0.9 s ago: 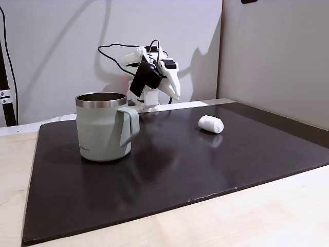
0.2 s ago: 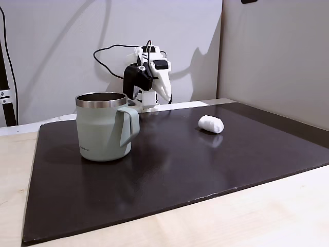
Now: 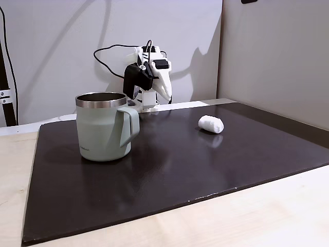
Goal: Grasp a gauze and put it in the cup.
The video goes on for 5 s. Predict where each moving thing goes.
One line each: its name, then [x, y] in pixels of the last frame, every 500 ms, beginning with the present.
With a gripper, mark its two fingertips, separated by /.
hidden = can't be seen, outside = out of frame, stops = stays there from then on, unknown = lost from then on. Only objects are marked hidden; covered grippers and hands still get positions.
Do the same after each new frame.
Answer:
white gauze roll: [211, 125] [211, 125] [211, 125] [211, 125] [211, 125] [211, 125] [210, 125] [209, 125] [208, 115] [201, 75] [153, 49]
white robot gripper: [171, 99]/[169, 101] [181, 64]/[181, 70] [188, 46]/[189, 56] [200, 64]/[204, 71] [212, 83]/[220, 87] [216, 105]/[224, 105] [209, 126]/[217, 123] [208, 133]/[213, 128] [208, 123]/[213, 119] [202, 82]/[207, 79] [150, 53]/[161, 52]

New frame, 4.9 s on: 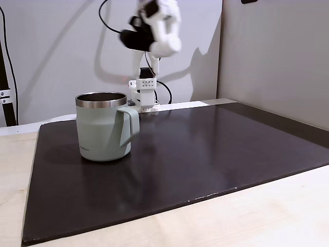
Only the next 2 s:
white gauze roll: [166, 46] [105, 58] [100, 67] [96, 74] hidden
white robot gripper: [163, 50]/[173, 49] [98, 63]/[111, 64] [93, 73]/[106, 75] [84, 79]/[102, 83] [66, 69]/[101, 84]

